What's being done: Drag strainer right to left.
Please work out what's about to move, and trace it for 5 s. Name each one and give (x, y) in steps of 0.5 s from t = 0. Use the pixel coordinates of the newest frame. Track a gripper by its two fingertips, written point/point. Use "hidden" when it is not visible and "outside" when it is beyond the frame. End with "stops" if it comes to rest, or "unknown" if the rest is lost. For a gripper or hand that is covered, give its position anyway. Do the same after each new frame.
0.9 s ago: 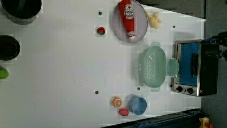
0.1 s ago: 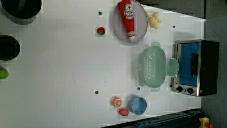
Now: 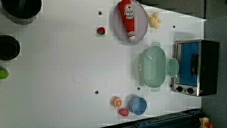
green oval strainer: (152, 67) (152, 67) (152, 67) (152, 67) (150, 68) (145, 67) (136, 67) (129, 68) (121, 66) (114, 64) (105, 65)
black robot gripper: outside (167, 68)/(173, 83) (153, 61)/(156, 76) (146, 62)/(147, 76) (143, 64)/(143, 78) (137, 63)/(136, 78) (126, 63)/(126, 79) (119, 63)/(119, 79) (111, 60)/(110, 77) (103, 59)/(102, 76) (92, 60)/(92, 78)

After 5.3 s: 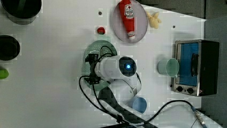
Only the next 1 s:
green oval strainer: (100, 65) (95, 65) (94, 64)
black robot gripper: (87, 60)/(86, 79) (80, 59)/(80, 78) (95, 67)/(100, 86)

